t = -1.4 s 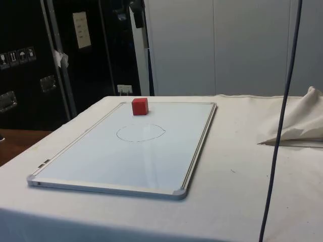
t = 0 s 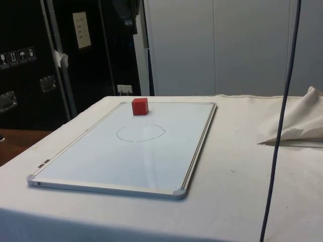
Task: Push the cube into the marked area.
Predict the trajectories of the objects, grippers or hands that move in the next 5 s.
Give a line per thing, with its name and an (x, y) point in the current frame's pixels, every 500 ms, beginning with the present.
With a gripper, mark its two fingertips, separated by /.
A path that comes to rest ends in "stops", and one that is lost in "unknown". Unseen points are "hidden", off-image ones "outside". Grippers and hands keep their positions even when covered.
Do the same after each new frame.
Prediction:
robot gripper: (134, 34)/(135, 33) (134, 46)/(135, 45) (134, 57)/(135, 56) (134, 64)/(135, 63) (134, 67)/(136, 66) (134, 70)/(136, 69) (137, 75)/(138, 74) (141, 84)/(142, 83) (141, 98)/(143, 97) (141, 100)/(142, 99) (136, 102)/(138, 101)

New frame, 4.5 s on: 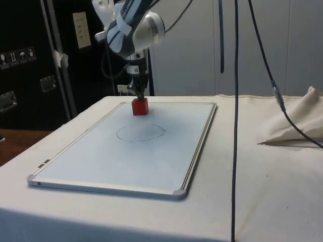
red cube: (140, 106) (137, 108) (134, 110) (131, 112) (127, 115) (126, 118) (131, 119) (136, 119) (136, 119) (135, 120) (130, 122)
robot gripper: (141, 100)/(142, 99) (136, 102)/(138, 101) (132, 104)/(134, 103) (127, 107)/(129, 106) (122, 109)/(124, 108) (118, 113)/(120, 111) (122, 114)/(124, 113) (131, 112)/(132, 111) (139, 110)/(140, 109) (141, 111)/(143, 110) (135, 114)/(136, 113)

